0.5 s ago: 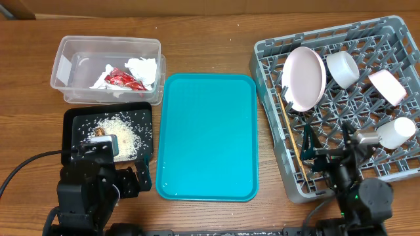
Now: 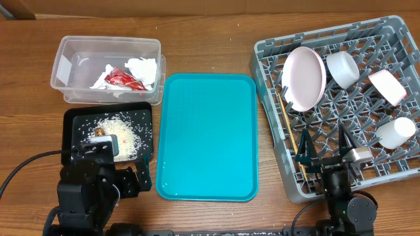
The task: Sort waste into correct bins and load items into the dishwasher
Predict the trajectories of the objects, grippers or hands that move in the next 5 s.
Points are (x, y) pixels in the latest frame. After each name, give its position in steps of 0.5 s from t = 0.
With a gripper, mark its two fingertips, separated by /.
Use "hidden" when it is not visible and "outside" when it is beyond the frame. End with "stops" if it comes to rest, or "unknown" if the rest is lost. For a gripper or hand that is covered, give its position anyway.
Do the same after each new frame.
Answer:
robot's left gripper: (108, 160)/(146, 156) (108, 160)/(146, 156) (108, 160)/(146, 156) (108, 160)/(146, 156) (108, 160)/(146, 156) (108, 160)/(146, 156) (108, 160)/(146, 156) (108, 160)/(146, 156) (108, 160)/(146, 156) (113, 144)/(149, 141) (117, 125)/(155, 130)
robot's right gripper: (305, 129)/(339, 125) (296, 134)/(328, 131) (291, 138)/(324, 130) (291, 138)/(324, 130) (299, 134)/(334, 130) (302, 133)/(338, 131) stops

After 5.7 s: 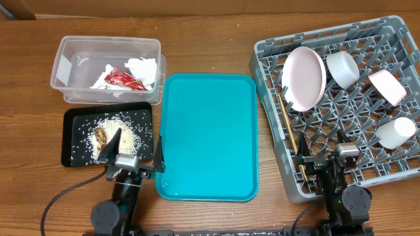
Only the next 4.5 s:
robot's left gripper: (123, 129)/(160, 137) (129, 136)/(164, 143) (126, 137)/(160, 141) (119, 139)/(153, 139) stops

